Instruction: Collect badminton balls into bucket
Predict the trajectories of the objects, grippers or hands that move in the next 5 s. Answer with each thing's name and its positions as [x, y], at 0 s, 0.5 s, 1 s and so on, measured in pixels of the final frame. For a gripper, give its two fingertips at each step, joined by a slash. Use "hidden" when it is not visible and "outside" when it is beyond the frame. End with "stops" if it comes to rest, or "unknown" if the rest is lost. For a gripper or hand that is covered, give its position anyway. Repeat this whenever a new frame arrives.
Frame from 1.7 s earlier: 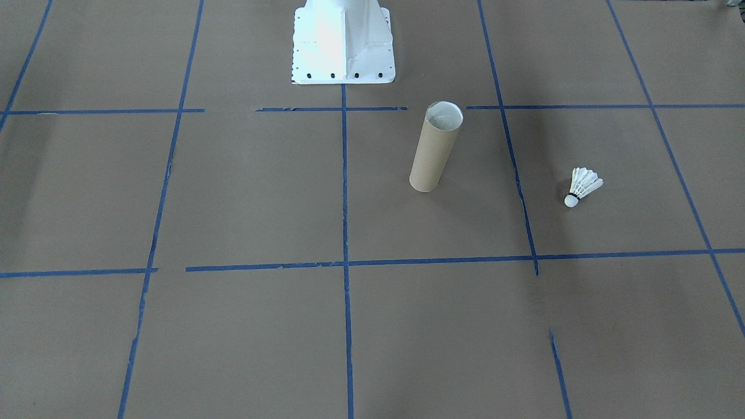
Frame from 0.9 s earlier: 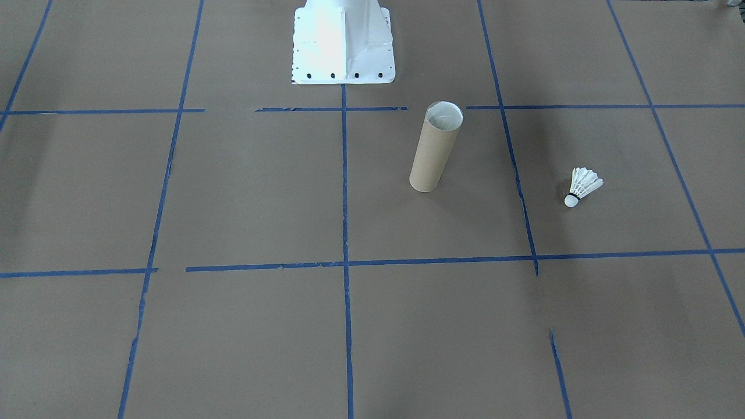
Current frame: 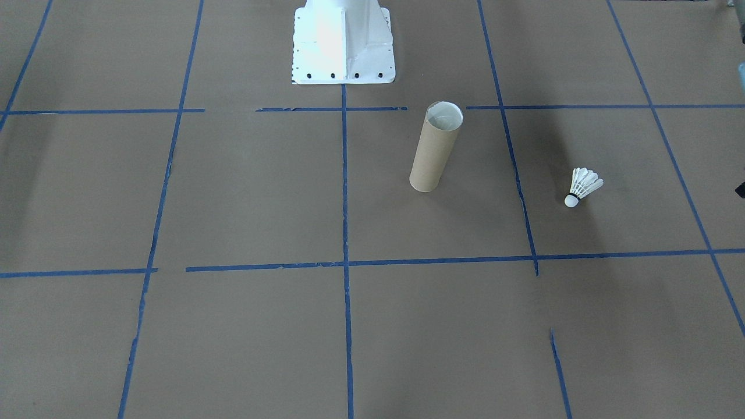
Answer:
white shuttlecock: [583, 185] [583, 185] [583, 185] [583, 185] [582, 183] [575, 172] [568, 162] [562, 151] [557, 139] [551, 126] [533, 108]
black robot gripper: outside outside outside [586, 175]/[591, 178] [581, 174]/[586, 178] [574, 162]/[578, 166] [566, 151]/[571, 154] [558, 139]/[563, 142] [550, 125]/[554, 128] [541, 111]/[545, 114] [520, 94]/[525, 97]

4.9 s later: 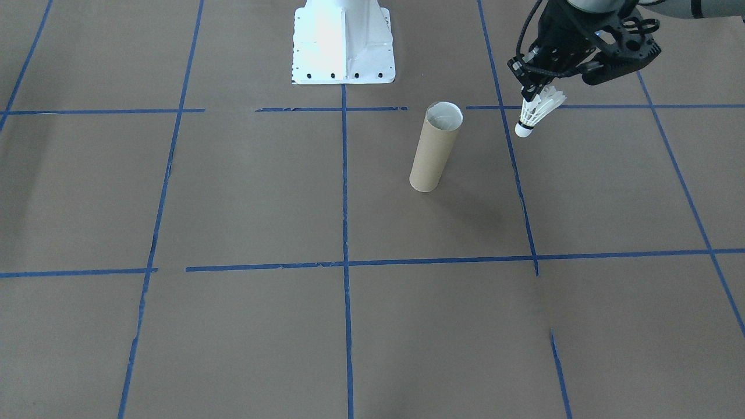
white shuttlecock: [539, 109] [501, 101] [471, 97] [463, 101] [456, 107] [449, 114] [443, 119] stops
black robot gripper: [526, 95]/[531, 98] [487, 88]/[491, 90] [456, 84]/[461, 86] [453, 90]/[458, 93] [478, 107]/[483, 109] [504, 123]/[508, 126] [524, 136]/[529, 140] outside outside outside outside

